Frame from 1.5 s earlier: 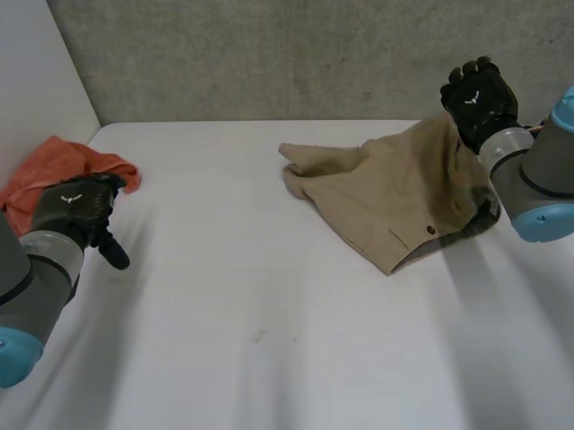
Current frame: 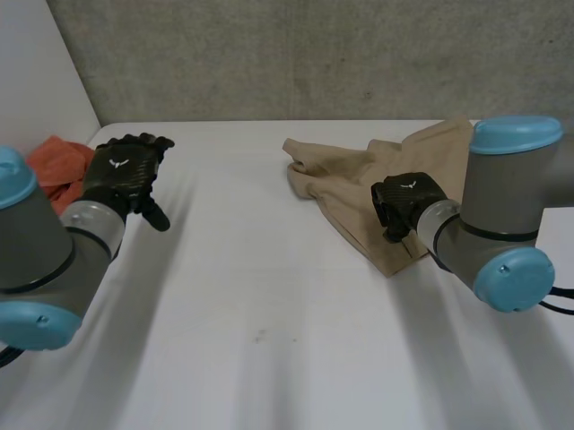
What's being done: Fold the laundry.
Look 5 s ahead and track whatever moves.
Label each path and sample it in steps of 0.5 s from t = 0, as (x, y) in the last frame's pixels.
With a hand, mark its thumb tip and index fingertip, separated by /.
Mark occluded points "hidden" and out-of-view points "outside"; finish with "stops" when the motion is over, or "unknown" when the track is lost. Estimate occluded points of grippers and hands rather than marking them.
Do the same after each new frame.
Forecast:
khaki shorts: (404, 189) (404, 189) (404, 188) (404, 187) (403, 201) (400, 219) (398, 236) (364, 232) (322, 222) (281, 212) (276, 211)
left robot hand: (164, 226)/(171, 143) (179, 230)/(188, 148) (182, 232)/(191, 149) (182, 233)/(192, 150) (198, 221)/(207, 155) (218, 206)/(227, 160) (238, 191)/(246, 165) (237, 216)/(247, 190) (229, 251)/(244, 219) (222, 286)/(240, 249) (227, 235)/(243, 200)
right robot hand: (389, 238)/(383, 221) (374, 265)/(369, 225) (373, 263)/(370, 224) (376, 254)/(376, 222) (383, 238)/(378, 208) (391, 220)/(380, 191) (398, 202)/(382, 174) (406, 222)/(385, 196) (413, 251)/(390, 228) (420, 280)/(394, 260) (383, 297)/(368, 253)

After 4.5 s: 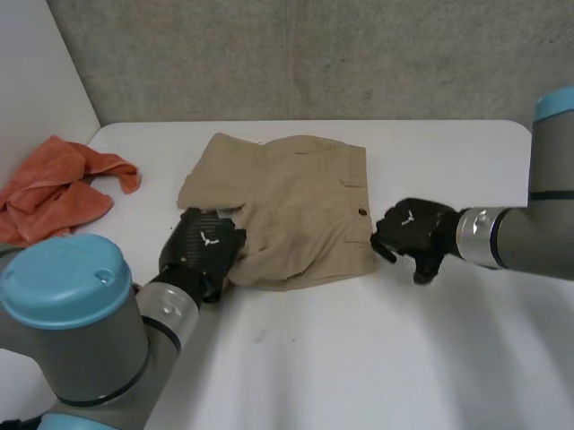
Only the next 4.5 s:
khaki shorts: (281, 212) (276, 211) (270, 210) (275, 221) (294, 248) (313, 276) (320, 126) (303, 207) (299, 276) (302, 271)
left robot hand: (222, 286)/(240, 249) (227, 235)/(243, 200) (232, 184)/(245, 150) (232, 174)/(243, 143) (223, 225)/(234, 198) (214, 275)/(225, 253) (188, 87)/(190, 67) (218, 249)/(230, 227) (208, 343)/(226, 317) (203, 273)/(228, 204)
right robot hand: (420, 280)/(394, 260) (383, 297)/(368, 253) (346, 313)/(342, 246) (341, 308)/(340, 236) (383, 271)/(373, 223) (425, 234)/(405, 210) outside (408, 237)/(390, 215) (433, 336)/(405, 312) (429, 345)/(401, 318)

